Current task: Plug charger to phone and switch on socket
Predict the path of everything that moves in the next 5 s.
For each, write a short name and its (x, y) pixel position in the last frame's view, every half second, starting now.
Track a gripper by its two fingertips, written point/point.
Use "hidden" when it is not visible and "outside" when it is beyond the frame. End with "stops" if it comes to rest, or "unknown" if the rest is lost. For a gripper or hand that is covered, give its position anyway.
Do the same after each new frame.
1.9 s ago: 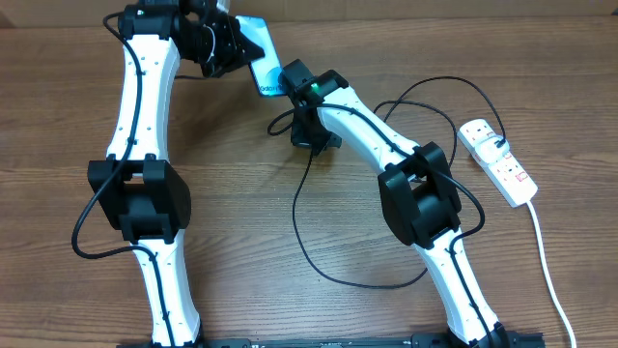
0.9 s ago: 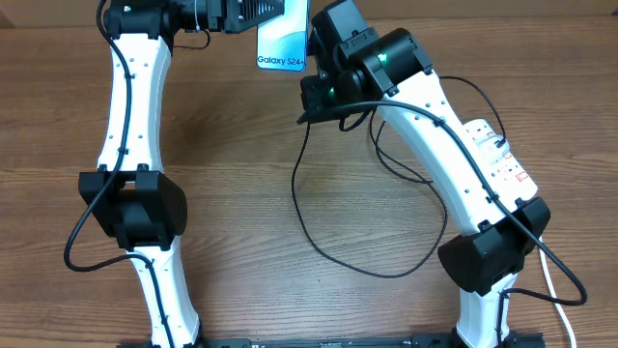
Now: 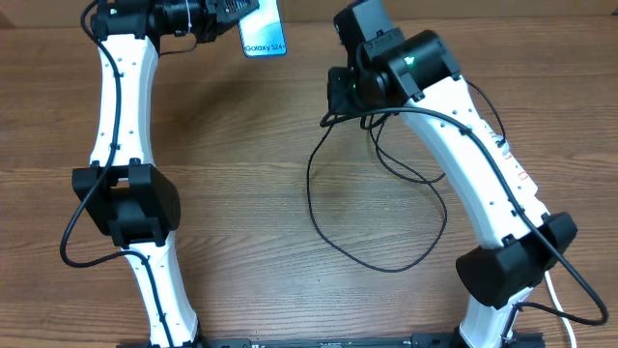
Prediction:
Galaxy phone with blue screen: (260, 19) (258, 30) (258, 31) (258, 31) (258, 32) (258, 32) (258, 32) (261, 29) (266, 23) (277, 24) (281, 25)
black charger cable plug: (337, 112) (334, 163) (332, 171) (328, 179) (327, 182) (328, 183) (329, 184) (327, 174) (315, 142) (292, 113) (285, 98)
robot's left gripper: (254, 7)/(254, 7) (253, 18)/(253, 18) (253, 19)/(253, 19) (252, 19)/(252, 19) (252, 20)/(252, 20) (252, 20)/(252, 20) (252, 20)/(252, 20) (255, 18)/(255, 18) outside (275, 4)/(275, 4) (279, 5)/(279, 5)
robot's right gripper: (344, 103)/(344, 103) (335, 166)/(335, 166) (324, 178)/(342, 180) (331, 178)/(342, 181) (331, 179)/(336, 180) (332, 180)/(338, 182) (334, 181)/(335, 182) (332, 179)/(332, 179) (318, 136)/(318, 136) (293, 126)/(293, 126) (288, 109)/(288, 109)

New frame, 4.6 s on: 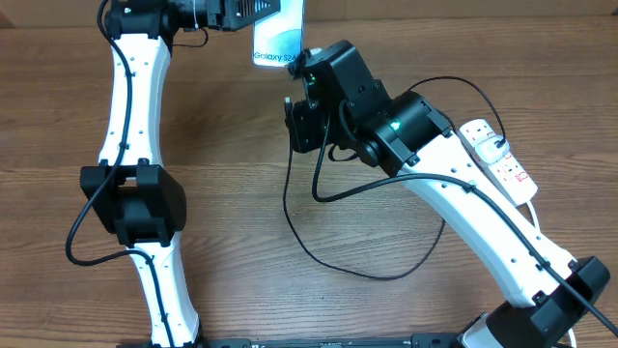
black charger cable plug: (288, 107) (285, 96) (279, 89) (278, 82) (282, 77) stops
robot's right gripper: (292, 120)/(292, 120) (287, 110)/(287, 110) (281, 103)/(281, 103) (282, 95)/(282, 95) stops

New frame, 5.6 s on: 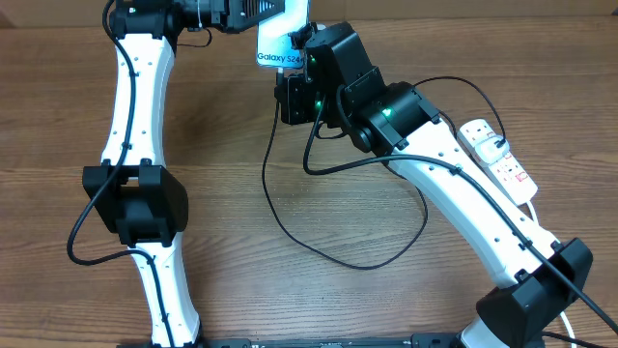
Galaxy phone with blue screen: (283, 26) (283, 26) (283, 26) (283, 26) (286, 26) (285, 26) (285, 26) (285, 25) (285, 25) (287, 27) (286, 57)
black charger cable plug: (280, 75) (280, 75) (280, 75) (280, 75) (280, 75) (280, 75) (281, 75) (282, 73) (281, 73) (284, 75) (283, 107)
robot's left gripper: (281, 5)/(281, 5) (281, 5)/(281, 5) (281, 5)/(281, 5) (281, 5)/(281, 5) (284, 6)/(284, 6) (284, 6)/(284, 6) (284, 6)/(284, 6) (284, 6)/(284, 6) (284, 5)/(284, 5) (286, 7)/(286, 7) (280, 51)/(281, 50)
robot's right gripper: (281, 93)/(281, 93) (281, 93)/(281, 93) (282, 93)/(282, 93) (281, 93)/(281, 93) (281, 93)/(281, 93) (281, 93)/(281, 93) (282, 92)/(282, 92) (284, 88)/(284, 88) (283, 87)/(284, 87) (278, 89)/(307, 86) (327, 78)/(374, 84)

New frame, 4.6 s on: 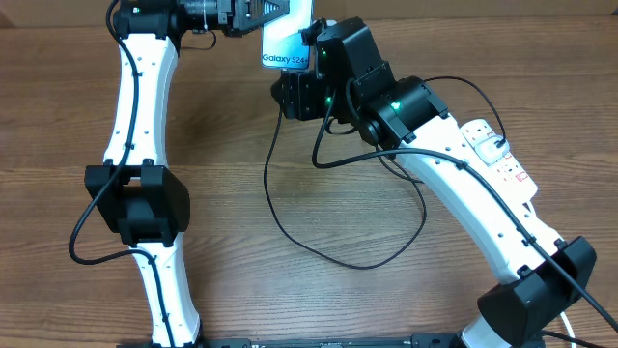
Galaxy phone with blue screen: (288, 27) (286, 62) (303, 95) (299, 122) (311, 123) (304, 130) (295, 138) (287, 146) stops
black charger cable plug: (284, 75) (283, 112) (294, 143) (291, 164) (303, 165) (300, 173) (295, 180) (286, 185) stops
robot's left gripper: (286, 9)/(286, 9) (281, 57)/(281, 57) (302, 92)/(303, 92) (298, 118)/(299, 118) (310, 117)/(311, 117) (300, 132)/(300, 132) (294, 139)/(295, 138) (265, 147)/(294, 143) (248, 129)/(290, 120) (167, 104)/(228, 89) (139, 168)/(199, 148)
robot's right gripper: (277, 93)/(311, 89) (345, 71)/(392, 80) (425, 50)/(468, 73) (468, 46)/(510, 74) (468, 56)/(510, 85) (471, 60)/(513, 89) (474, 64)/(517, 93) (474, 65)/(517, 94) (478, 66)/(523, 94) (495, 60)/(539, 91) (505, 70)/(549, 101)

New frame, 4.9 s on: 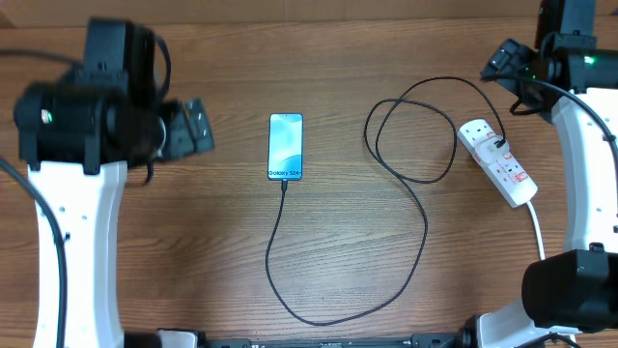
robot's left gripper: (139, 159)/(200, 139) (166, 205)/(214, 179) (182, 208)/(224, 179) (177, 179)/(223, 158) (155, 181)/(204, 158) (162, 180)/(210, 157) stops
robot's right gripper: (499, 69)/(544, 100) (540, 75)/(583, 111) (555, 82)/(597, 119) (576, 125)/(614, 165) (534, 135)/(568, 171) (532, 142)/(568, 177) (523, 151)/(560, 181) (520, 156)/(561, 180) (512, 153)/(552, 176) stops

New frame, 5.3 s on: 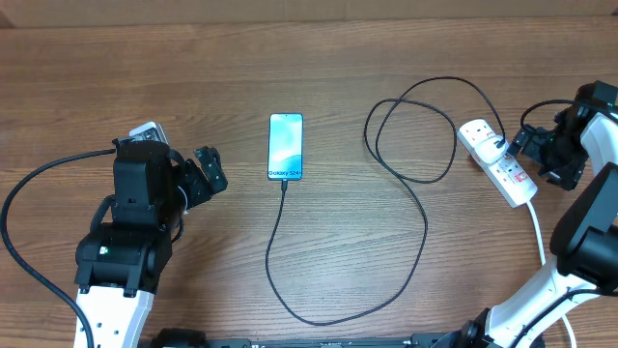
robot's right gripper: (510, 155)/(549, 179) (509, 155)/(548, 179) (505, 161)/(543, 186) (543, 126)/(585, 162) (503, 156)/(552, 190) (496, 161)/(541, 197) (480, 157)/(531, 178) (457, 185)/(506, 188) (446, 192)/(494, 188) (445, 190)/(493, 187) (441, 195)/(490, 192)

